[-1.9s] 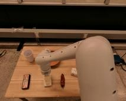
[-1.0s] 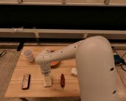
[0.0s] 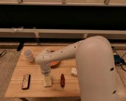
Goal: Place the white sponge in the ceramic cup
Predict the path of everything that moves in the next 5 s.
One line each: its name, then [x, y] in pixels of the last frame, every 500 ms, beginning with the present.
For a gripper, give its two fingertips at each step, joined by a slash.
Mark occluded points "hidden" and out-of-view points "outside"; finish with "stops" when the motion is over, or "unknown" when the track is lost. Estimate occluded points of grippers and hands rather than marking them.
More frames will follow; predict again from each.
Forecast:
white sponge: [48, 81] [48, 81] [48, 81] [48, 81] [48, 81] [48, 81] [48, 81] [48, 81] [49, 82] [46, 76] [43, 67]
robot's right gripper: [46, 73]/[49, 85] [46, 73]/[49, 85] [42, 71]/[50, 80] [42, 72]/[51, 80] [44, 73]/[53, 81] [45, 75]/[53, 83] [47, 77]/[51, 82] [49, 79]/[49, 79] [46, 77]/[47, 77] [43, 73]/[44, 73] [40, 64]/[40, 64]

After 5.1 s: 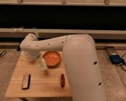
white sponge: [42, 64] [40, 56] [36, 52] [33, 49] [30, 48] [28, 49] [28, 51] [28, 53] [28, 54] stops
robot's right gripper: [39, 62]/[40, 62] [38, 54]/[38, 54] [33, 49]/[34, 50] [29, 46]/[30, 47] [27, 44]/[27, 45] [25, 45]/[25, 45] [24, 47]/[25, 47] [21, 47]/[26, 51] [19, 45]/[29, 54] stops

